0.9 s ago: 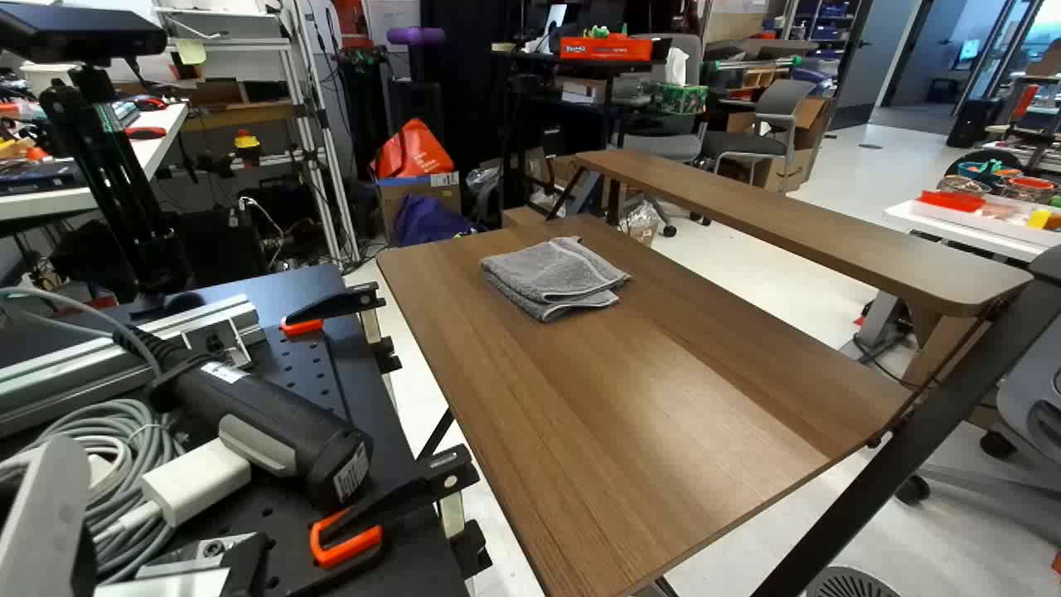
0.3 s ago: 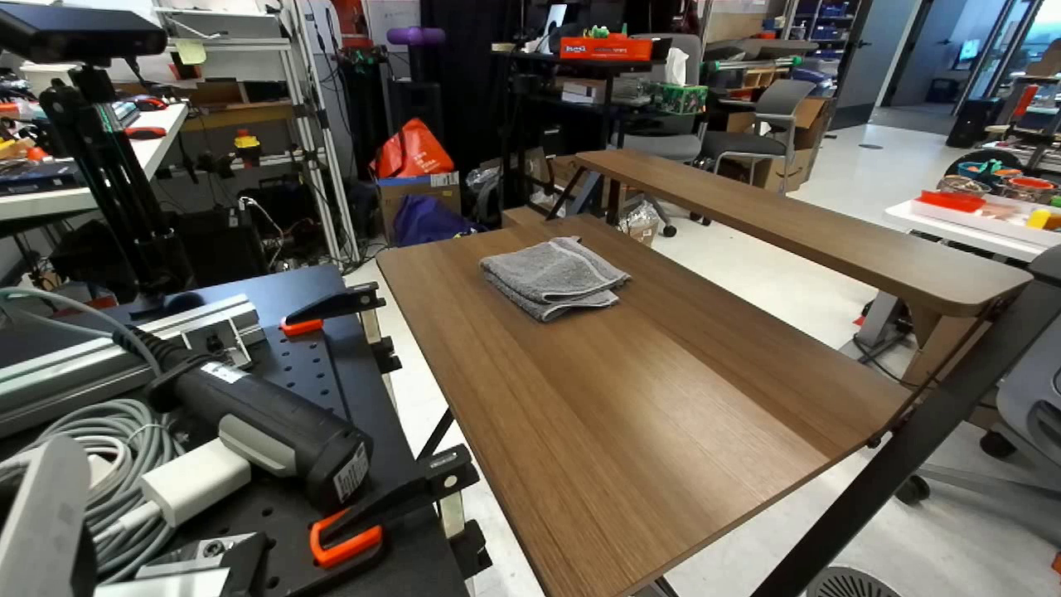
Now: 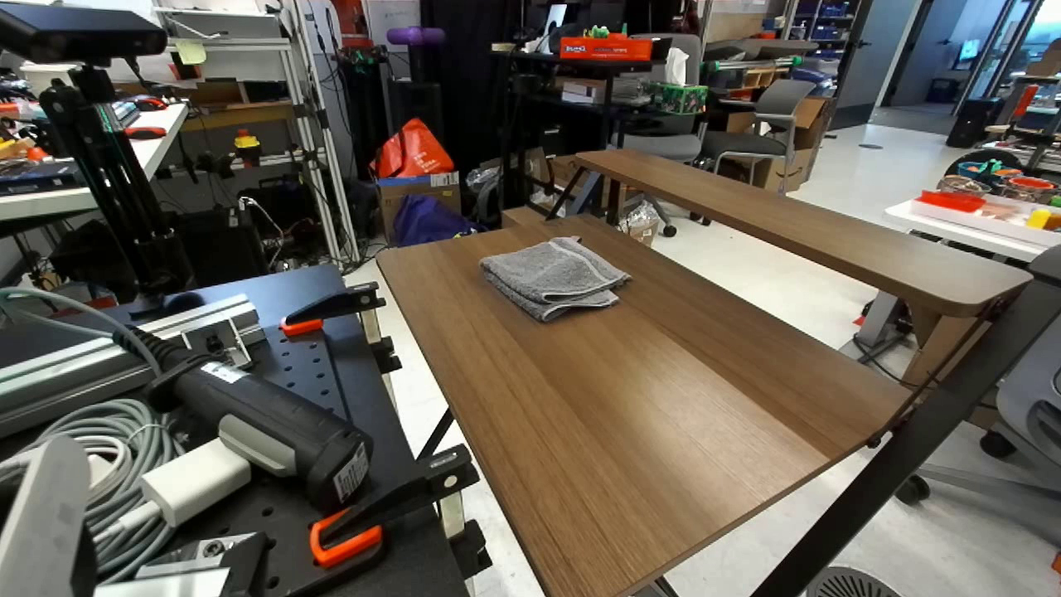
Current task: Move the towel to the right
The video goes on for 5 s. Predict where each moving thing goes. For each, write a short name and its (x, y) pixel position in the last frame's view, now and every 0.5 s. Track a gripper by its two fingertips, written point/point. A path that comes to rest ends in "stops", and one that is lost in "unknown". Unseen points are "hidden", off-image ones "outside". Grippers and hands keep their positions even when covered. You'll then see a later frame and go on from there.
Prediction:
gripper: outside outside outside outside outside outside outside outside outside outside (443, 57)/(467, 52)

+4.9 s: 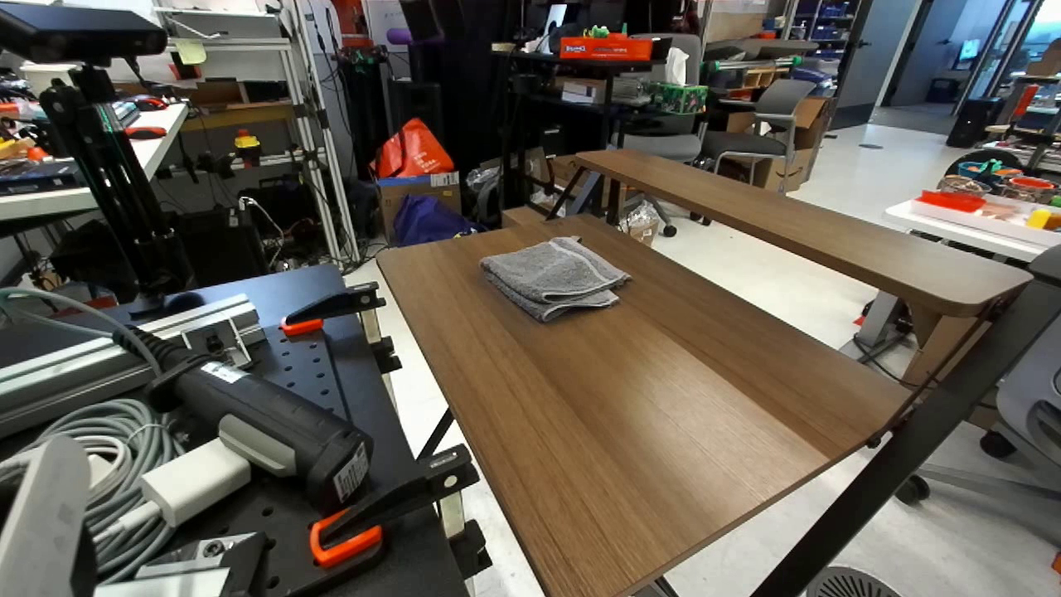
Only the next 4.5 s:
gray folded towel: (554, 275) (554, 275) (554, 275) (554, 275) (554, 275) (563, 283) (584, 311) (601, 363) (608, 413) (613, 413)
gripper: (434, 34)/(459, 34) (486, 158)/(503, 139) (527, 227)/(540, 205) (534, 253)/(545, 230) (546, 284)/(554, 259) (551, 299)/(557, 274) (578, 334)/(586, 307) (580, 403)/(596, 369) (575, 454)/(600, 410) (597, 387)/(611, 344)

